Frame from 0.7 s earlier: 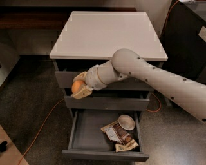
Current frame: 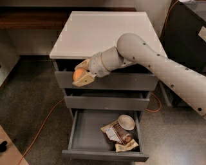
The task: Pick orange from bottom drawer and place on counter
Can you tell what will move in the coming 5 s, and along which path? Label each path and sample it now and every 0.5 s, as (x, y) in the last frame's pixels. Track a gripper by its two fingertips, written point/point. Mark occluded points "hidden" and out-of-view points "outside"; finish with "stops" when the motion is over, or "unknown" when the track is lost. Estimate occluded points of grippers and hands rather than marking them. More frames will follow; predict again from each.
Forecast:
orange: (80, 75) (81, 68) (82, 61) (84, 52) (87, 47) (90, 43) (94, 41) (97, 39) (98, 39) (100, 39) (101, 39)
robot gripper: (73, 83)/(75, 69) (74, 76)/(76, 62) (75, 68)/(77, 55) (77, 59)/(79, 46) (80, 52)/(82, 42) (83, 48)/(85, 39) (86, 44)/(89, 37) (89, 42)/(92, 36) (90, 41)/(94, 36) (92, 40)/(95, 36) (92, 41)/(96, 35)

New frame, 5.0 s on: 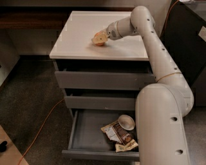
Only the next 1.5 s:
robot gripper: (92, 41)/(96, 35) (91, 44)/(97, 34) (92, 44)/(99, 32) (94, 42)/(102, 30)

